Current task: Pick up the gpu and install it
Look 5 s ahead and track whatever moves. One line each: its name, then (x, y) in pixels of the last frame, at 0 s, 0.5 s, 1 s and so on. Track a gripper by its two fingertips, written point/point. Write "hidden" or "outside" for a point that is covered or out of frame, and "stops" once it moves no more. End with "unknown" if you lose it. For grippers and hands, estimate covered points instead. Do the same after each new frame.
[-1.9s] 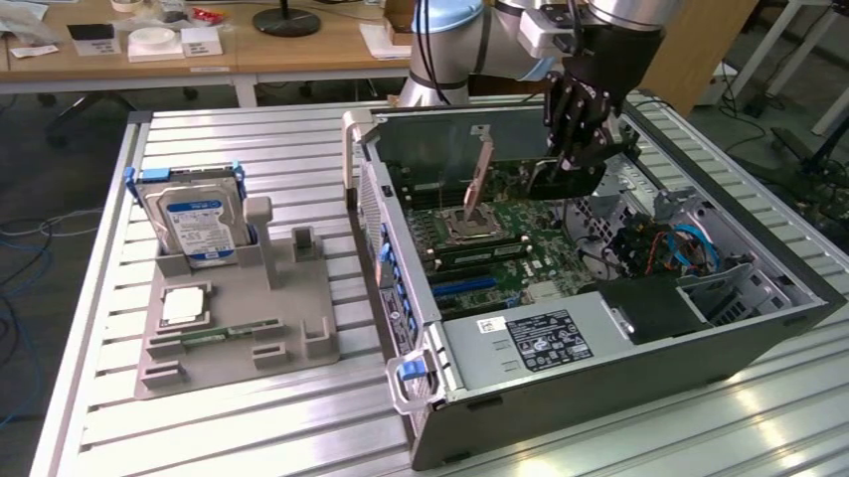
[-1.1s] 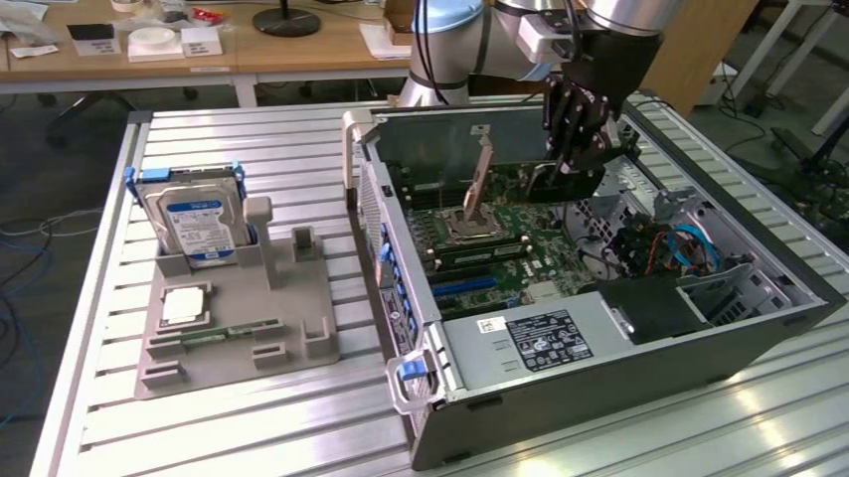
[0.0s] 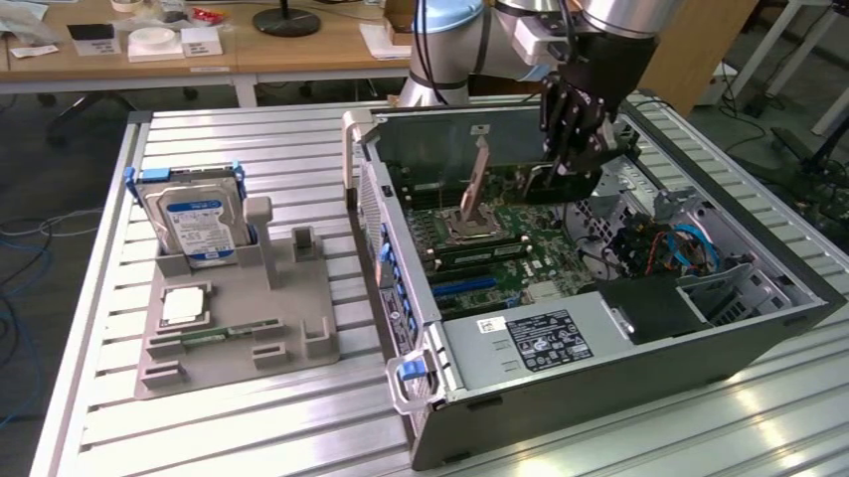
graphics card with metal bracket: (531, 187) (529, 189) (527, 193) (525, 196) (525, 198) (524, 199) (522, 203) (520, 205) (518, 208) stops
gripper: (547, 175)/(552, 184) (545, 178)/(551, 188) (543, 182)/(549, 192) (541, 185)/(547, 195) (541, 186)/(546, 196) (540, 188)/(546, 198) (538, 192)/(544, 202) (537, 194)/(543, 204) stops

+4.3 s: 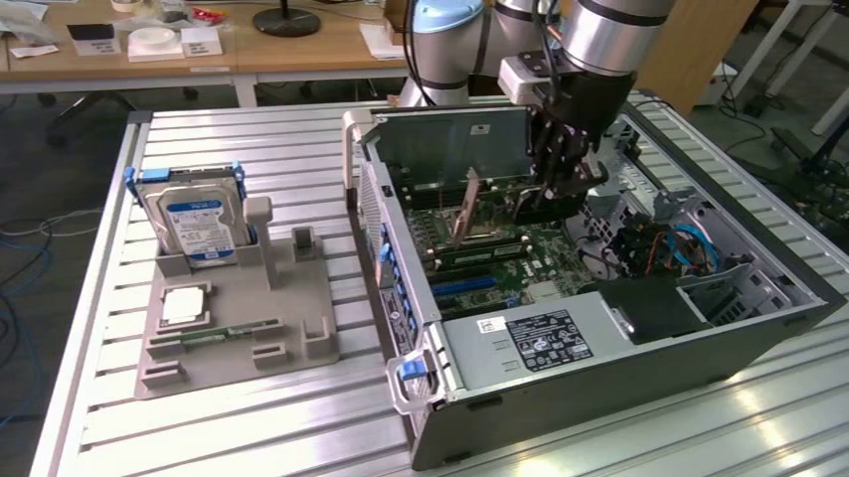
gripper: (534, 197)/(541, 207) (534, 198)/(540, 207) (533, 200)/(539, 210) (532, 202)/(538, 212) (531, 202)/(537, 212) (530, 202)/(536, 212) (528, 204)/(534, 214) (527, 206)/(534, 215) stops

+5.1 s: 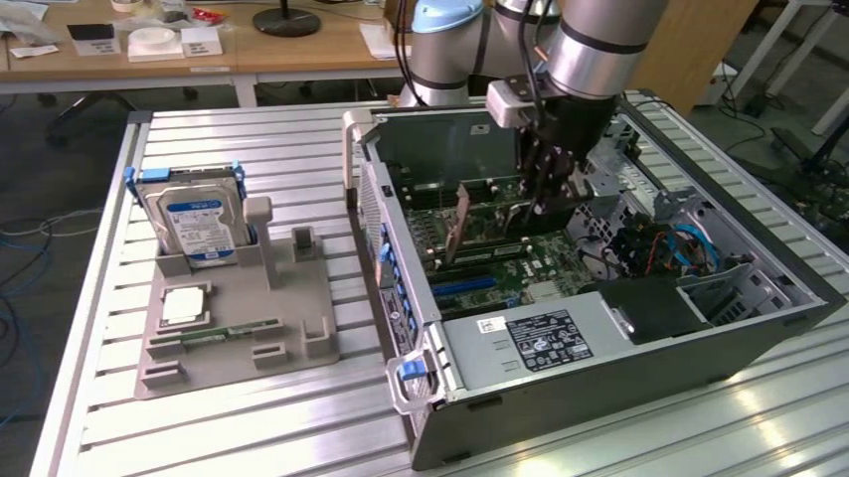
graphics card with metal bracket: (508, 223) (507, 224) (506, 226) (504, 228) (503, 230) (502, 231) (501, 233) (500, 234) stops
gripper: (524, 211)/(530, 221) (522, 214)/(528, 224) (521, 217)/(527, 227) (520, 218)/(526, 228) (520, 220)/(526, 230) (518, 222)/(524, 232) (517, 222)/(524, 232) (517, 224)/(523, 234) (515, 226)/(521, 237) stops

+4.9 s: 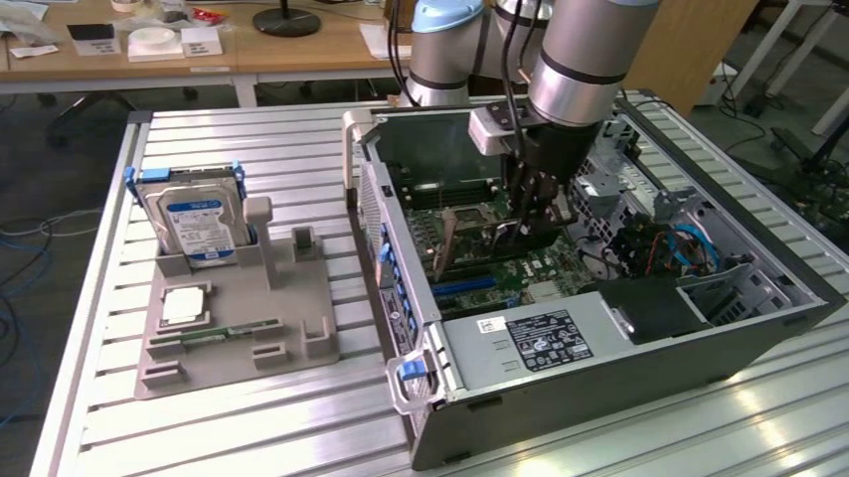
graphics card with metal bracket: (496, 238) (493, 240) (490, 242) (488, 243) (486, 244) (484, 246) (483, 247) (482, 247) stops
gripper: (512, 229)/(517, 240) (510, 230)/(515, 240) (504, 231)/(510, 242) (501, 234)/(507, 245) (501, 235)/(506, 245) (500, 236)/(506, 247) (497, 237)/(503, 248) (496, 238)/(502, 249) stops

